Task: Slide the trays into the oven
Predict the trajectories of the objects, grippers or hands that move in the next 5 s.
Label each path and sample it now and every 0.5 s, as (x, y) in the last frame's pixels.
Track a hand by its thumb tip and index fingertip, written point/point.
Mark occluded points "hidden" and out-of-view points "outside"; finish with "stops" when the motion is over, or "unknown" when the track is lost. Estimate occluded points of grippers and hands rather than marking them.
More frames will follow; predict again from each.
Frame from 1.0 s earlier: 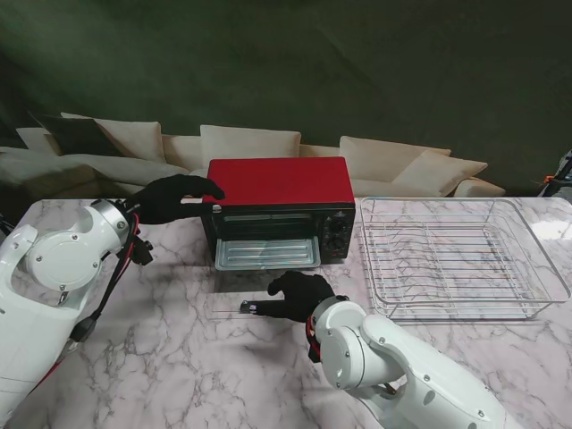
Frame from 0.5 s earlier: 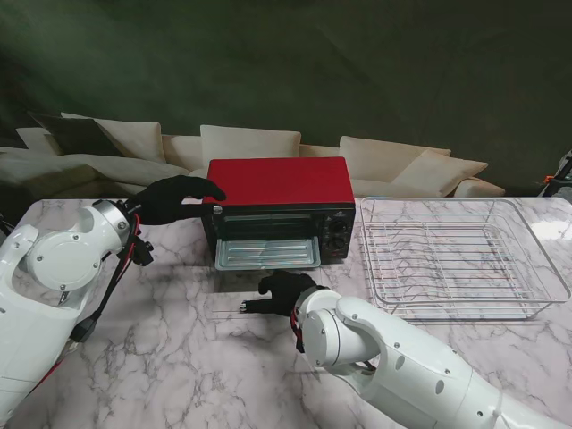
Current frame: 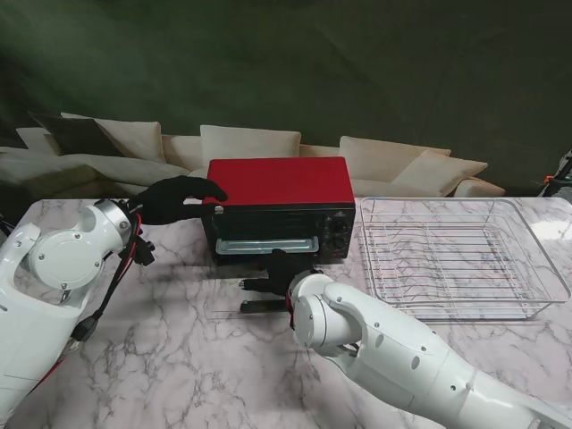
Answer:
left robot hand: (223, 210)/(227, 198) (222, 212)/(225, 201) (221, 214)/(224, 204) (219, 216)/(222, 205) (222, 243)/(219, 218) (216, 294)/(219, 243) (204, 315)/(208, 292) (200, 320)/(212, 296) (204, 322)/(218, 294) (209, 316)/(221, 286) (214, 313)/(223, 280)
right robot hand: (240, 284)/(257, 266) (241, 267)/(260, 250) (240, 256)/(260, 240) (243, 260)/(263, 243) (292, 257)/(307, 231) (354, 237)/(364, 217) (368, 236)/(379, 219) (372, 237)/(382, 220) (371, 239)/(380, 222) stops

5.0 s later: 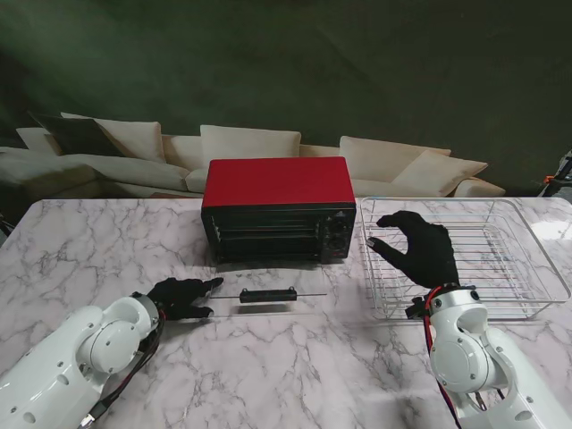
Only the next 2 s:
glass oven door with black handle: (267, 280) (267, 256) (267, 237) stops
left robot hand: (214, 313)/(223, 280) (229, 290)/(236, 259) (228, 268)/(238, 234) (238, 255)/(241, 223) (247, 243)/(244, 212)
right robot hand: (367, 240)/(376, 223) (366, 241)/(374, 224) (362, 242)/(370, 225) (340, 249)/(345, 226) (318, 257)/(319, 227)

